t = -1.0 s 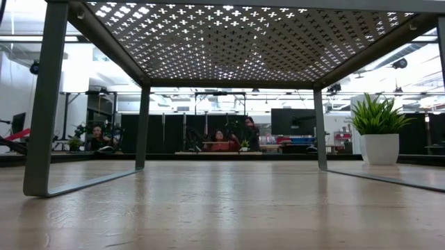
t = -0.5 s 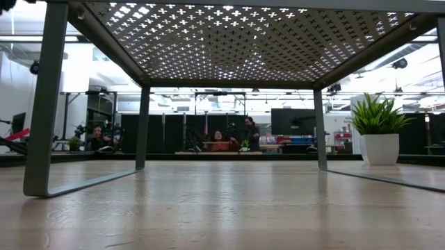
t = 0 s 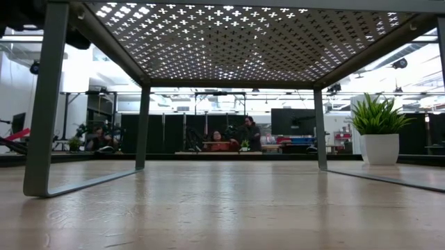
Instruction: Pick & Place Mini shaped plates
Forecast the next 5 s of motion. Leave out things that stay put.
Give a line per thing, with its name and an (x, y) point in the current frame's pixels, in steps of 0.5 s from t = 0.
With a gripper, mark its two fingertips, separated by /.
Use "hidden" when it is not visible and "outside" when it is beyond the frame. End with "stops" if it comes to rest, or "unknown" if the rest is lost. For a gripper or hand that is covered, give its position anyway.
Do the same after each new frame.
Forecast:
left gripper: (104, 15)/(89, 21) (108, 29)/(93, 34) (109, 39)/(93, 45) stops
right gripper: outside outside (388, 24)/(404, 26) (389, 35)/(405, 38) stops

